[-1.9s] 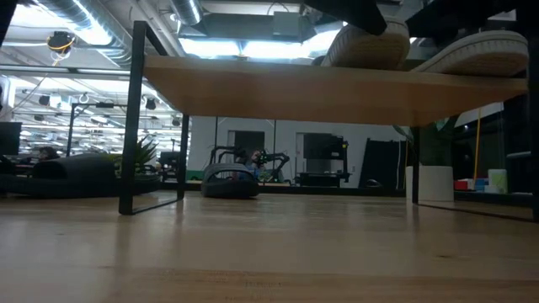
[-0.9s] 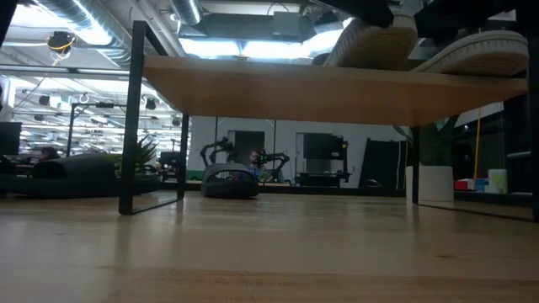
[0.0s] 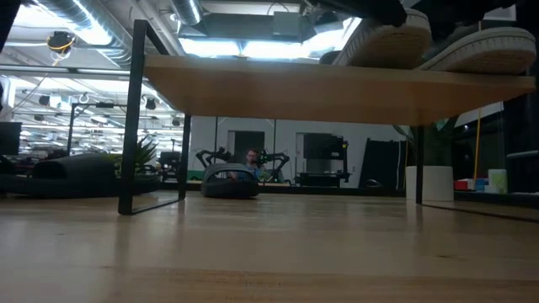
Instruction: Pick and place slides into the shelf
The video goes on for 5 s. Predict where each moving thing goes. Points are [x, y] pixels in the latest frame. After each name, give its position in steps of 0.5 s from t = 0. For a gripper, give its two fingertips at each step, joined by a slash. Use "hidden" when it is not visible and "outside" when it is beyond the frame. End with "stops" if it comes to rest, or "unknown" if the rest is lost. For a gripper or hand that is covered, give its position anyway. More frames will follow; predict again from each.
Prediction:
robot's left gripper: [398, 25]/[400, 24] [397, 25]/[400, 24] [396, 26]/[400, 25] [393, 25]/[403, 24] outside outside [234, 9]/[230, 10] outside [147, 14]/[145, 14] [138, 35]/[138, 35] [142, 39]/[139, 40]
robot's right gripper: [395, 22]/[394, 23] [395, 22]/[394, 23] [395, 22]/[394, 23] [395, 23]/[394, 23] [395, 22]/[394, 24] [390, 3]/[389, 5] outside outside stops

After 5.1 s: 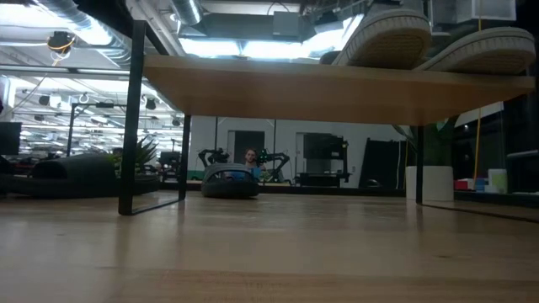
robot's left gripper: [142, 40]/[139, 41] [130, 53]/[123, 50] [113, 71]/[107, 67] [112, 78]/[106, 73] [115, 95]/[107, 90] [101, 98]/[96, 96] [107, 96]/[101, 93] [95, 85]/[88, 85] [67, 72]/[57, 74] [54, 72]/[42, 76] [59, 86]/[48, 97]
robot's right gripper: outside outside outside outside outside outside outside outside outside outside [373, 2]/[372, 4]

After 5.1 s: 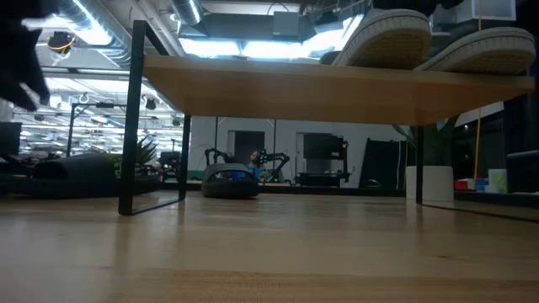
robot's left gripper: [51, 97]/[39, 109] [39, 114]/[27, 128] [47, 126]/[36, 139] [53, 139]/[42, 153] [62, 146]/[50, 160] [69, 149]/[58, 162] [79, 160]/[78, 162] [90, 157]/[90, 157] [76, 157]/[75, 158] [85, 151]/[76, 162] [79, 153]/[67, 166]

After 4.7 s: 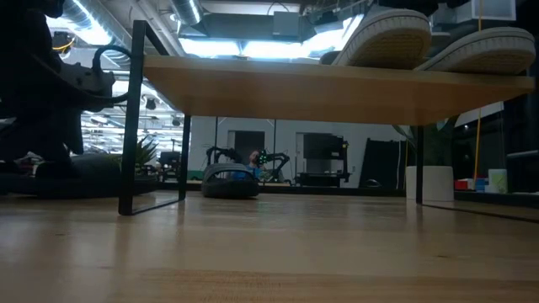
black slide sandal: [74, 178] [76, 178] [77, 177] [76, 171] [72, 154] [77, 137] [89, 132] [124, 104] [167, 57] [204, 39] [220, 41]
robot's left gripper: [82, 153]/[73, 166] [78, 154]/[66, 167] [83, 157]/[72, 170] [87, 160]/[87, 161] [84, 125]/[84, 125] [93, 112]/[93, 112] [103, 109]/[103, 109] [127, 78]/[127, 78] [158, 32]/[158, 32] [198, 16]/[198, 16] [221, 19]/[221, 19]
robot's right gripper: outside [384, 7]/[382, 9] stops

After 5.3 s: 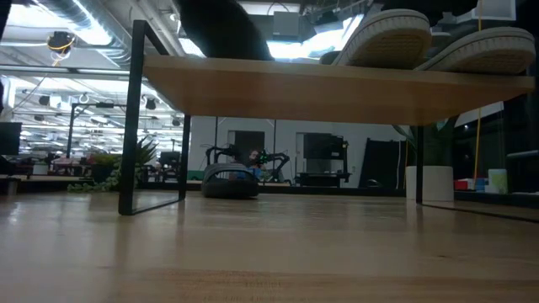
black slide sandal: [229, 42] [227, 58] [224, 56] [228, 50] [238, 51] [247, 53] stops
robot's left gripper: [228, 13]/[228, 13] [226, 22]/[226, 22] [227, 32]/[227, 32] [243, 25]/[243, 25] [255, 30]/[256, 33] [265, 28]/[267, 30] [263, 18]/[261, 23] [244, 12]/[241, 12] [239, 38]/[234, 30] [240, 55]/[233, 44] [246, 63]/[237, 53]
robot's right gripper: [384, 10]/[382, 12] [380, 28]/[378, 30] [379, 25]/[377, 27] [379, 25]/[377, 27] [379, 24]/[378, 26] [380, 24]/[378, 26] [380, 24]/[378, 26] [382, 23]/[380, 25] [392, 18]/[389, 21] stops

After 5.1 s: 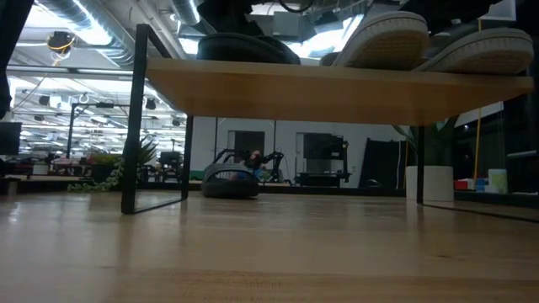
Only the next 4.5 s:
black slide sandal: [248, 53] [249, 52] [249, 51] [249, 51] [254, 50] [270, 45] [285, 40] [296, 35] [303, 38] [306, 40]
grey sneaker with white sole: [381, 43] [381, 43] [381, 43] [381, 43] [381, 43] [384, 42] [386, 41] [387, 41] [390, 43] [393, 43]
robot's left gripper: [247, 62]/[238, 52] [249, 52]/[238, 40] [251, 59]/[242, 46] [249, 55]/[245, 49] [250, 50]/[250, 50] [265, 23]/[265, 23] [271, 10]/[271, 10] [273, 7]/[273, 7] [280, 1]/[280, 1] [282, 16]/[282, 16]
robot's right gripper: [393, 19]/[390, 21] [393, 19]/[390, 21] [392, 18]/[390, 21] [392, 18]/[390, 21] [392, 18]/[390, 21] [393, 19]/[390, 21] [393, 19]/[390, 21] [392, 20]/[390, 22] [389, 34]/[387, 36] [382, 17]/[379, 19]

